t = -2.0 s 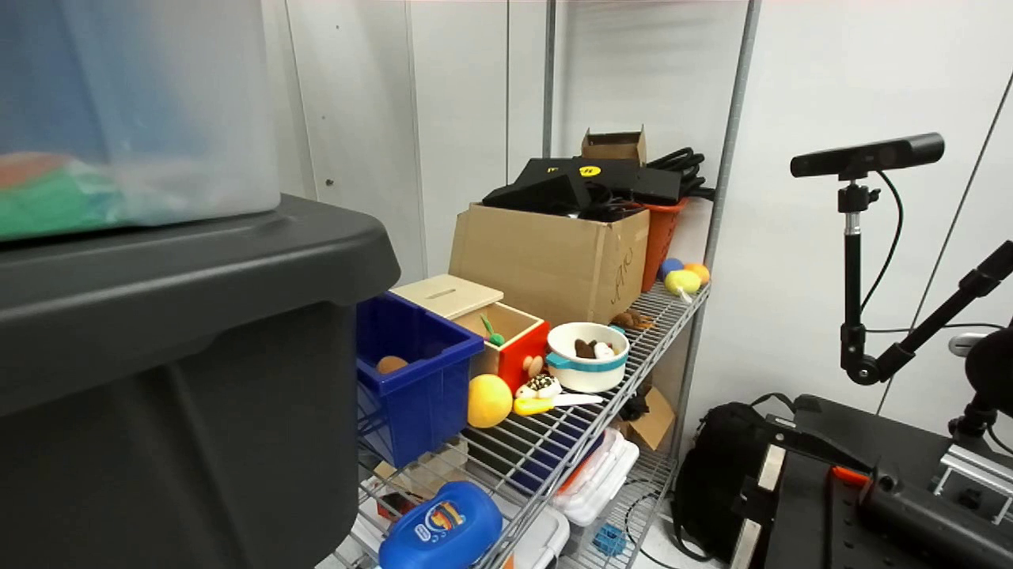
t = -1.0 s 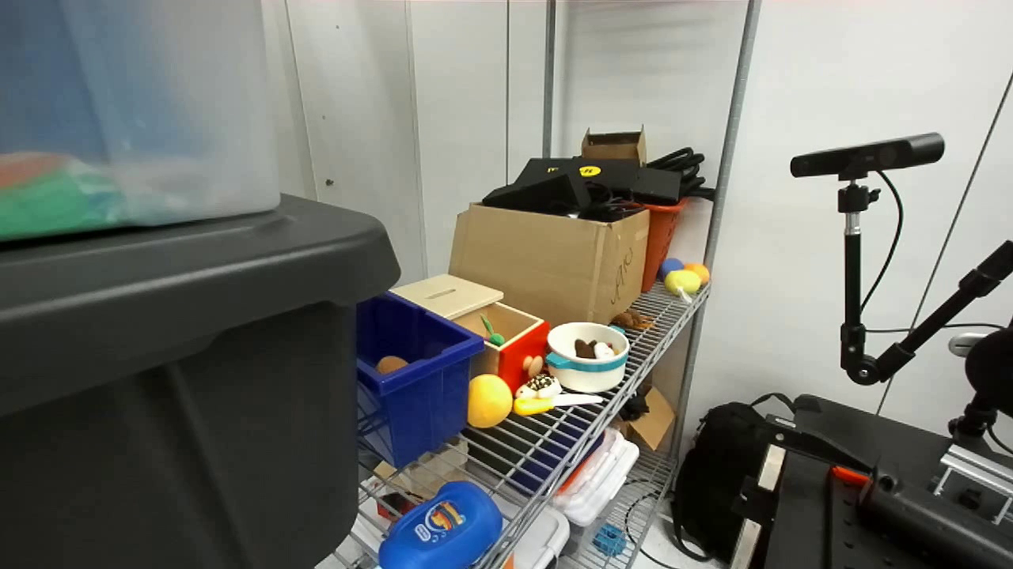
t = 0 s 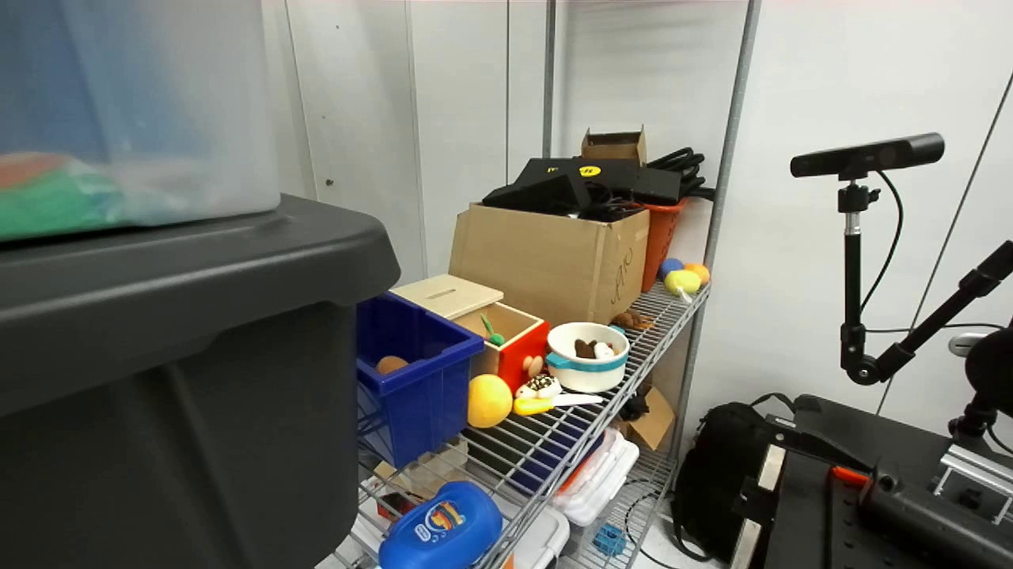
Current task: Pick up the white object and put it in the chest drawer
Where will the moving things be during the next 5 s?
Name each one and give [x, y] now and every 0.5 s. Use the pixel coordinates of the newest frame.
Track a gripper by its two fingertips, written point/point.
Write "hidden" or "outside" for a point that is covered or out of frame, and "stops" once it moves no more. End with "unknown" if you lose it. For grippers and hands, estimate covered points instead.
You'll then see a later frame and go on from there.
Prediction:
gripper: outside outside outside outside outside outside outside outside outside outside [945, 100]/[998, 120]

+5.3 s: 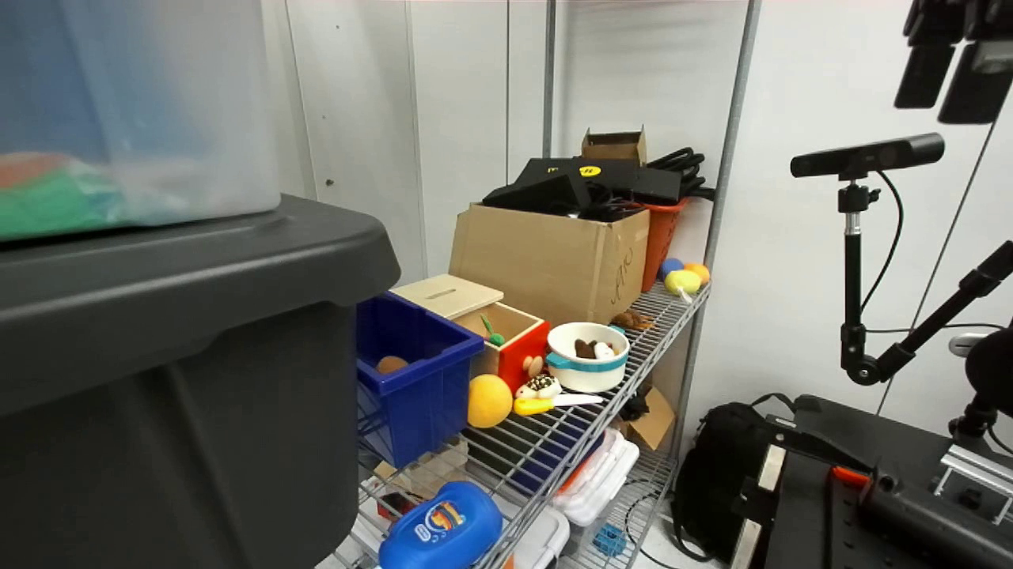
gripper: [917, 105]/[964, 121] [889, 144]/[899, 151] [830, 146]/[810, 154] [795, 166]/[772, 185] [789, 171]/[773, 196] [789, 171]/[773, 197] [790, 172]/[773, 197] [786, 172]/[769, 198] [743, 167]/[725, 196] [697, 192]/[676, 223] [692, 227]/[672, 261]

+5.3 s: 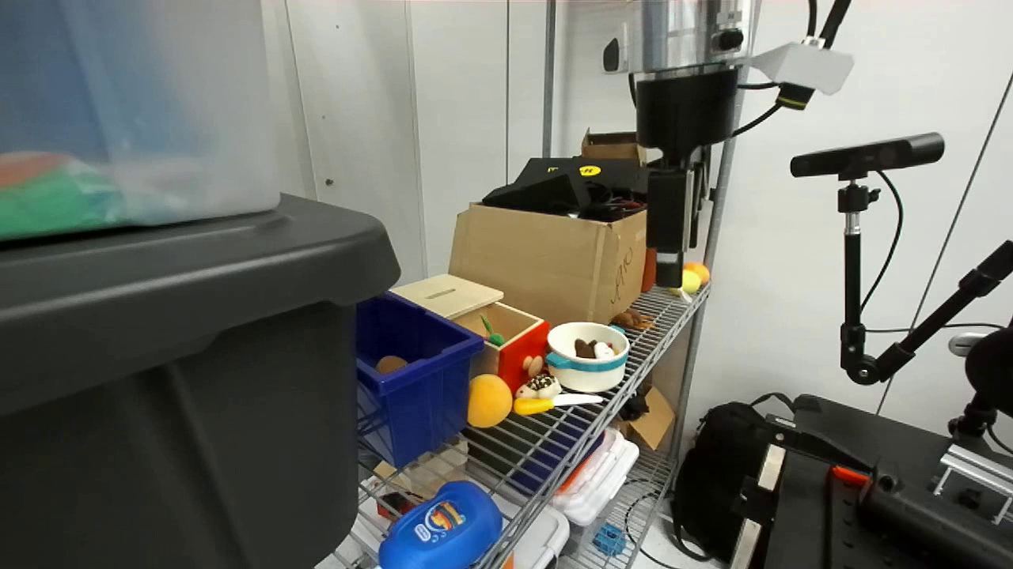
gripper: [684, 247]/[669, 284] [675, 256]/[668, 299] [666, 256]/[661, 300] [640, 263]/[632, 303] [640, 279]/[631, 317] [656, 295]/[641, 327] [655, 293]/[640, 323] [648, 288]/[633, 317] [640, 307]/[629, 339] [619, 313]/[610, 347] [592, 325]/[582, 361]

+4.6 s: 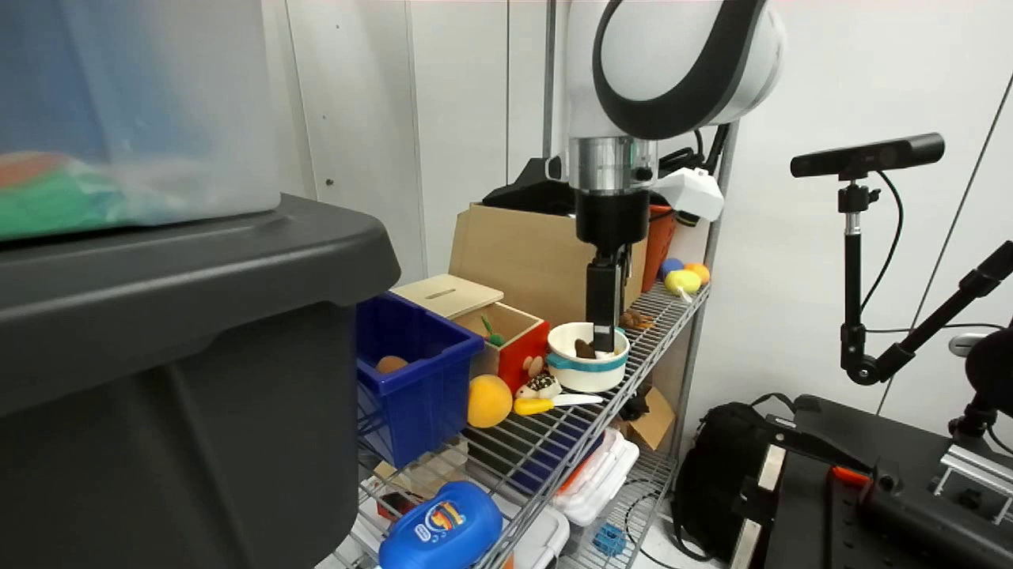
gripper: [613, 315]/[604, 349] [589, 329]/[579, 365] [579, 345]/[569, 383] [569, 359]/[560, 398] [562, 365]/[553, 405] [561, 356]/[553, 396] [557, 352]/[549, 391] [543, 338]/[533, 375] [540, 339]/[530, 377] [546, 351]/[536, 389] [561, 357]/[551, 394]

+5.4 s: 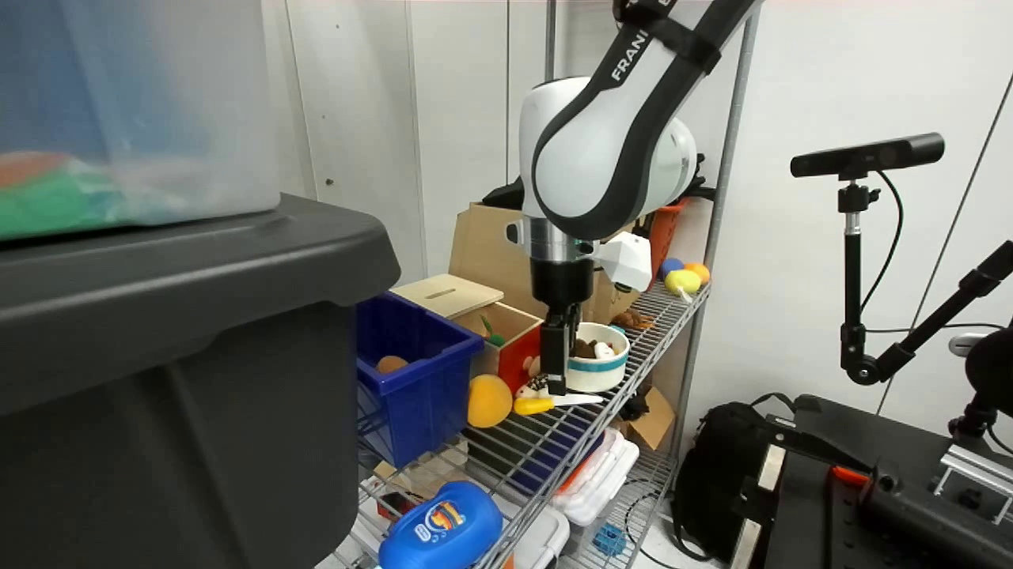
toy with green stem: [492, 337] [492, 337] [492, 337] [487, 336] [482, 335] [479, 335] [477, 335] stops
gripper: [567, 356]/[558, 392] [568, 353]/[558, 388] [558, 343]/[548, 377] [546, 333]/[537, 366] [538, 335]/[529, 369] [530, 340]/[521, 374] [524, 352]/[516, 389] [524, 353]/[515, 389] [522, 356]/[514, 393] [525, 363]/[515, 402] [534, 370]/[525, 410]

